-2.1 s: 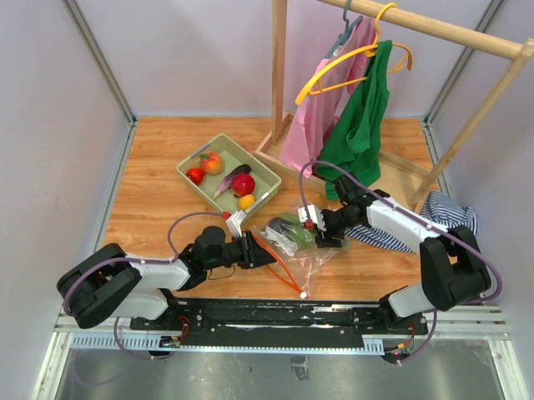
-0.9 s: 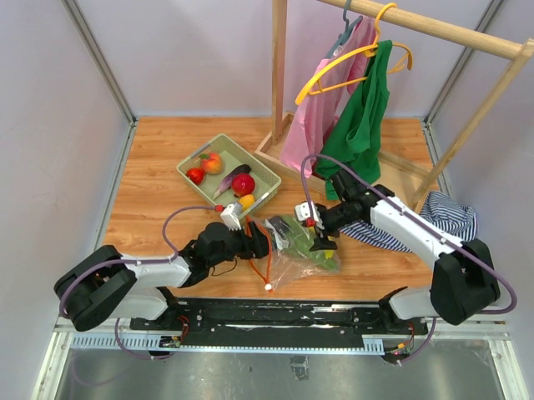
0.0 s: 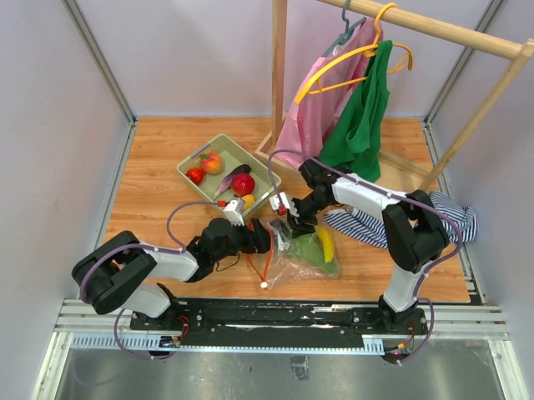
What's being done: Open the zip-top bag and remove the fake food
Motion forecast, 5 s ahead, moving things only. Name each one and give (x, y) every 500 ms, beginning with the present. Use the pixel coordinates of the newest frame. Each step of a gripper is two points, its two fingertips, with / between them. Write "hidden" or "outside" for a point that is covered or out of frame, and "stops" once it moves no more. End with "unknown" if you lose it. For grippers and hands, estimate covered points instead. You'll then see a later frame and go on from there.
clear zip-top bag with orange zipper: (293, 253) (291, 257) (289, 259) (289, 262) (289, 262) (289, 262) (287, 267) stops
dark purple round fake fruit: (279, 229) (278, 234) (275, 234) (272, 236) (271, 238) (272, 240) (273, 243) (272, 245) (271, 245) (268, 248) (263, 253)
green fake leafy vegetable: (307, 251) (305, 255) (303, 257) (301, 256) (301, 257) (301, 257) (300, 265) (302, 266) stops
yellow fake banana: (325, 242) (322, 250) (321, 252) (322, 250) (322, 249) (321, 249) (321, 258) (325, 260) (325, 261) (323, 263) (320, 267)
robot's left gripper: (263, 236)/(280, 237) (266, 240)/(281, 241) (270, 242)/(273, 243) (264, 244)/(269, 245) (257, 248)/(266, 251) (253, 249)/(270, 255) (259, 255)/(269, 259) (262, 251)/(262, 251) (254, 263)/(261, 266) (256, 252)/(271, 261) (259, 249)/(275, 260)
robot's right gripper: (292, 237)/(288, 225) (287, 240)/(285, 237) (288, 240)/(286, 237) (289, 245)/(281, 229) (281, 246)/(269, 230) (277, 244)/(274, 239) (277, 252)/(273, 247) (295, 254)/(283, 236) (295, 256)/(284, 236) (278, 250)/(273, 243) (275, 253)/(274, 252)

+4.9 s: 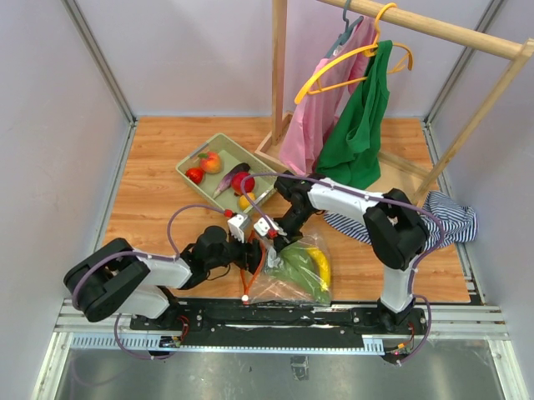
dark purple round fake fruit: (264, 252) (258, 254) (247, 257) (245, 248) (237, 214) (231, 190) (225, 191) (220, 197) stops
robot's left gripper: (258, 249)/(274, 260) (262, 253)/(272, 260) (251, 254)/(262, 260) (242, 246)/(255, 248) (234, 209)/(248, 209) (225, 189)/(240, 186) (214, 180)/(239, 171) (206, 184)/(232, 174) (218, 200)/(239, 197) (230, 224)/(243, 223) (231, 232)/(241, 231)
robot's right gripper: (276, 253)/(275, 251) (276, 254)/(275, 253) (285, 251)/(280, 244) (293, 252)/(278, 231) (309, 266)/(292, 244) (312, 266)/(296, 243) (312, 266)/(296, 243) (312, 267)/(295, 243) (311, 276)/(292, 251) (312, 295)/(287, 274) (296, 312)/(290, 310)

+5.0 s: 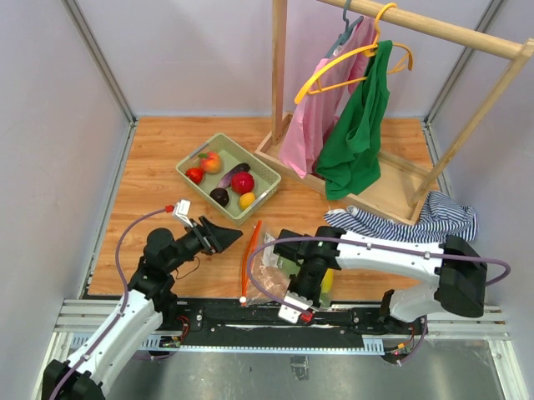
clear zip-top bag with orange zipper: (285, 268) (290, 267) (295, 265) (295, 264) (295, 264) (295, 264) (295, 264) (295, 265) (295, 263) (295, 260) (294, 256)
green fake leafy vegetable: (300, 267) (302, 259) (303, 253) (303, 252) (303, 252) (303, 252) (303, 252) (303, 252) (303, 252) (302, 255) (300, 259)
yellow fake banana: (325, 267) hidden (319, 242) (319, 241) (319, 241) (319, 241) (319, 241) (319, 241) (318, 243) (318, 249) (317, 257)
robot's left gripper: (231, 233)/(241, 231) (236, 240)/(242, 239) (242, 241)/(247, 241) (240, 228)/(252, 235) (243, 233)/(252, 239) (240, 236)/(246, 237) (244, 257)/(249, 256) (259, 268)/(265, 267) (268, 267)/(278, 265) (274, 255)/(288, 250) (278, 250)/(292, 244)
robot's right gripper: (296, 313)/(291, 311) (319, 284)/(315, 281) (324, 266)/(317, 256) (338, 245)/(335, 237) (337, 248)/(334, 238) (327, 250)/(321, 228) (314, 259)/(307, 234) (313, 262)/(306, 240) (310, 258)/(308, 251) (304, 258)/(303, 255) (298, 262)/(298, 259)

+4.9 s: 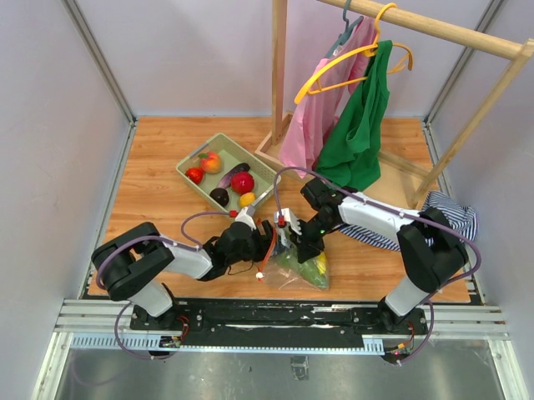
clear zip-top bag with orange zipper: (295, 257) (290, 255) (281, 254) (275, 251) (275, 252) (275, 247) (269, 246) (256, 234) (266, 235) (270, 238) (277, 229)
green fake leafy vegetable: (300, 259) (297, 260) (290, 257) (286, 252) (286, 253) (272, 244) (255, 234) (250, 224) (264, 230) (269, 232) (259, 215)
yellow fake banana: (317, 257) (316, 259) (308, 259) (305, 258) (305, 262) (303, 257) (292, 258) (275, 248) (285, 251) (290, 252) (296, 248)
robot's left gripper: (277, 250)/(292, 245) (285, 247)/(288, 246) (281, 243)/(282, 243) (278, 237)/(280, 238) (280, 239)/(281, 240) (264, 235)/(266, 236) (251, 227)/(252, 228) (244, 223)/(246, 223) (262, 228)/(264, 229) (269, 233)/(270, 235) (256, 220)/(257, 223)
robot's right gripper: (299, 262)/(298, 259) (297, 265)/(296, 257) (303, 248)/(304, 234) (305, 237)/(312, 220) (305, 235)/(305, 234) (314, 226)/(314, 225) (315, 225)/(315, 224) (310, 230)/(315, 217) (300, 237)/(298, 207) (295, 223)/(295, 222) (300, 216)/(300, 215)

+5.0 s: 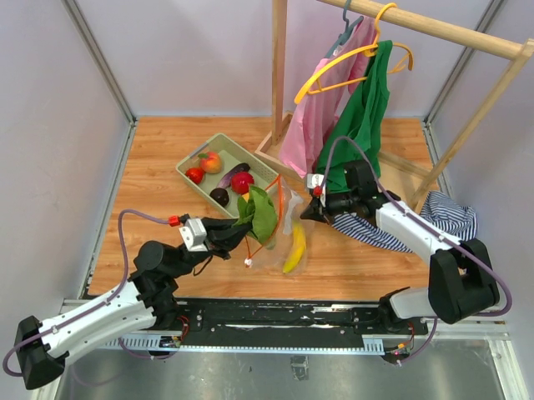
clear zip-top bag with orange zipper: (278, 228) (278, 226) (280, 225) (281, 223) (281, 223) (281, 223) (281, 224) (280, 225) (283, 227) (291, 233) (295, 240)
green fake leafy vegetable: (259, 214) (230, 177) (222, 168) (216, 159) (216, 154) (228, 160) stops
yellow fake banana: (296, 248) (299, 249) (302, 251) (303, 252) (303, 252) (303, 252) (303, 253) (303, 254) (308, 252) (322, 251) (326, 257)
robot's left gripper: (254, 218)/(256, 220) (225, 178)/(226, 179) (209, 163)/(209, 162) (205, 154)/(205, 153) (207, 151)/(207, 150) (208, 154)/(215, 138) (200, 139)/(212, 136) (251, 184)/(255, 184) (262, 200)/(264, 201) (277, 231)/(280, 233) (278, 239)/(282, 240)
robot's right gripper: (301, 217)/(301, 216) (305, 219)/(305, 218) (308, 220)/(308, 219) (310, 222)/(310, 221) (310, 221)/(310, 221) (310, 222)/(310, 221) (309, 222)/(309, 221) (309, 224)/(309, 223) (309, 224)/(309, 223) (312, 219)/(311, 213) (330, 245)/(325, 222)

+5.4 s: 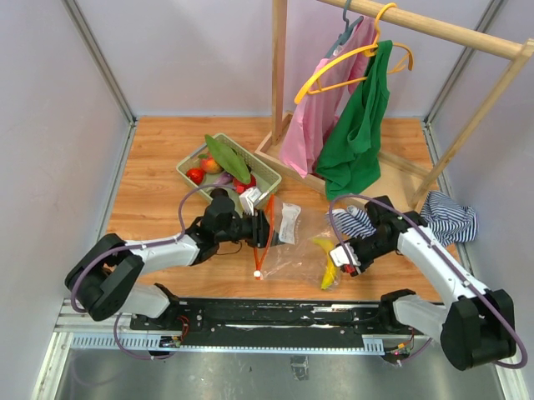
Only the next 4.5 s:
yellow fake banana: (329, 262) (324, 263) (319, 264) (313, 263) (309, 263) stops
robot's left gripper: (281, 240)/(285, 241) (285, 248)/(289, 249) (292, 255)/(297, 256) (296, 252)/(303, 253) (297, 254)/(298, 254) (297, 257)/(303, 256) (301, 251)/(313, 248) (304, 246)/(314, 245) (296, 246)/(311, 247) (295, 250)/(307, 251)
robot's right gripper: (341, 268)/(335, 257) (338, 260)/(337, 257) (331, 264)/(330, 263) (317, 254)/(317, 253) (318, 257)/(317, 256) (316, 262)/(316, 262) (315, 263)/(315, 262) (317, 258)/(317, 257) (323, 250)/(322, 248) (315, 238)/(315, 237)

